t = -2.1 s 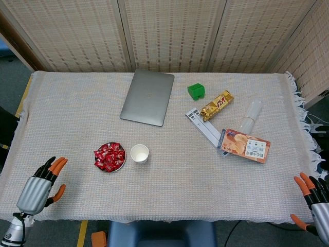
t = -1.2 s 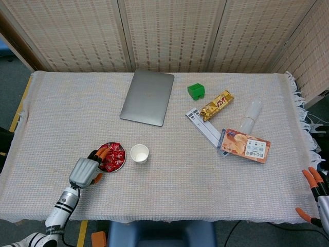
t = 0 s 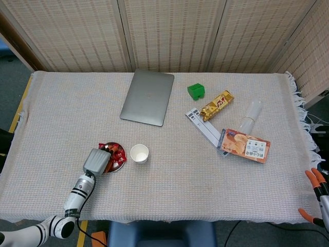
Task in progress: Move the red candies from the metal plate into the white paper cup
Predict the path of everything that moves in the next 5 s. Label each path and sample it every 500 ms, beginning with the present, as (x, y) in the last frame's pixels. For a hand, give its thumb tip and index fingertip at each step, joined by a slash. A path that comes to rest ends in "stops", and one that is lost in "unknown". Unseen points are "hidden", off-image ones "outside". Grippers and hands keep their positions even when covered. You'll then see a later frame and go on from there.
red wrapped candy: (114, 157) (113, 157) (111, 157) (108, 153) (123, 150) (142, 151) (145, 152) (144, 153) (143, 154) (142, 155) (141, 156)
left robot hand: (112, 162)/(117, 148) (110, 162)/(114, 151) (110, 160)/(112, 152) (108, 156)/(109, 147) (122, 153)/(124, 144) (140, 153)/(143, 145) (144, 154)/(148, 147) (143, 156)/(147, 148) (141, 157)/(146, 147) (140, 157)/(147, 143) (139, 158)/(148, 142)

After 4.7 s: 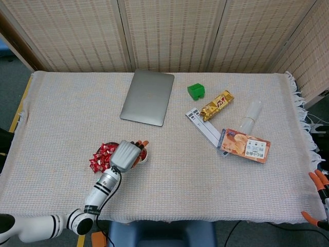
red wrapped candy: (100, 162) (100, 162) hidden hidden (102, 163) (104, 166) (104, 165) (103, 165) (106, 162) (125, 156) (145, 154)
left robot hand: (140, 157)/(148, 142) (138, 158)/(148, 142) (118, 166)/(126, 148) (102, 172)/(109, 152) (100, 170)/(107, 154) (103, 171)/(107, 157) (103, 170)/(106, 157) (102, 169)/(105, 157) (105, 166)/(107, 154) (124, 160)/(126, 149) (144, 157)/(148, 145)
right robot hand: (302, 212)/(309, 173) (302, 213)/(310, 173) (300, 214)/(307, 175) (299, 216)/(304, 176) (298, 215)/(304, 175) (298, 215)/(303, 175) (297, 215)/(302, 175) (297, 215)/(303, 175) (298, 215)/(304, 175) (299, 215)/(305, 175) (303, 214)/(310, 174)

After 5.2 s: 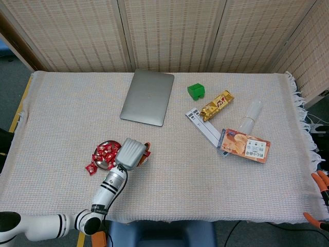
left robot hand: (145, 156)/(149, 144) (143, 157)/(148, 145) (145, 155)/(150, 144) (146, 155)/(150, 143) (142, 157)/(148, 144) (129, 161)/(138, 145) (100, 168)/(105, 150) (87, 174)/(91, 156) (91, 176)/(95, 159) (93, 172)/(95, 161) (90, 173)/(92, 161)
right robot hand: (304, 213)/(312, 173) (303, 213)/(311, 173) (304, 213)/(312, 173) (304, 213)/(312, 174) (303, 214)/(311, 174) (302, 214)/(309, 175) (300, 217)/(305, 177) (296, 217)/(301, 178) stops

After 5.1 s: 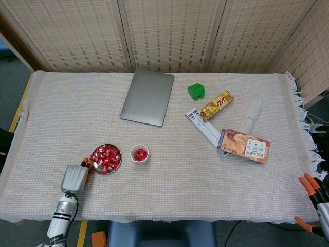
red wrapped candy: (89, 169) (87, 169) (88, 170) (88, 171) (88, 170) (99, 164) (130, 152) (140, 151) (140, 153) stops
left robot hand: (90, 174)/(92, 161) (84, 174)/(85, 163) (85, 175)/(86, 164) (85, 175)/(86, 165) (86, 174)/(86, 165) (98, 168)/(97, 158) (127, 156)/(129, 146) (138, 156)/(141, 144) (137, 158)/(143, 144) (138, 161)/(146, 144) (136, 166)/(147, 145)

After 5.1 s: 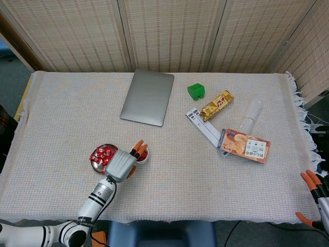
white paper cup: (139, 154) (139, 154) (140, 152) (133, 141) (130, 138) stops
red wrapped candy: (140, 156) (140, 156) (141, 154) (135, 143) (132, 140) stops
red wrapped candy: (141, 152) (141, 152) (142, 152) (137, 140) (133, 137) stops
red wrapped candy: (138, 154) hidden hidden hidden hidden (125, 137) stops
red wrapped candy: (115, 151) (115, 151) (115, 151) hidden hidden (115, 151) (115, 151) (115, 153) (113, 160) (113, 160) (113, 154)
left robot hand: (135, 167)/(147, 145) (139, 165)/(151, 144) (140, 161)/(151, 139) (134, 148)/(143, 127) (128, 148)/(137, 127) (111, 156)/(118, 134) (111, 164)/(117, 147) (109, 166)/(115, 149) (109, 165)/(113, 154) (109, 165)/(113, 153) (109, 158)/(113, 147)

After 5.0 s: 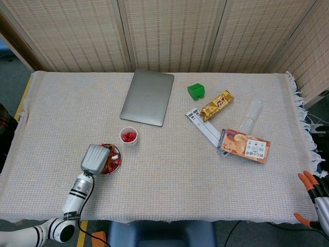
red wrapped candy: (113, 154) (133, 139) (136, 135) (134, 133) hidden hidden (131, 133) stops
left robot hand: (109, 158)/(113, 147) (130, 142)/(132, 132) (135, 138)/(137, 127) (132, 136)/(135, 126) (133, 137)/(138, 123) (130, 142)/(139, 124) (112, 159)/(121, 135) (95, 166)/(102, 145) (98, 166)/(104, 150) (98, 165)/(101, 154) (100, 166)/(102, 157)

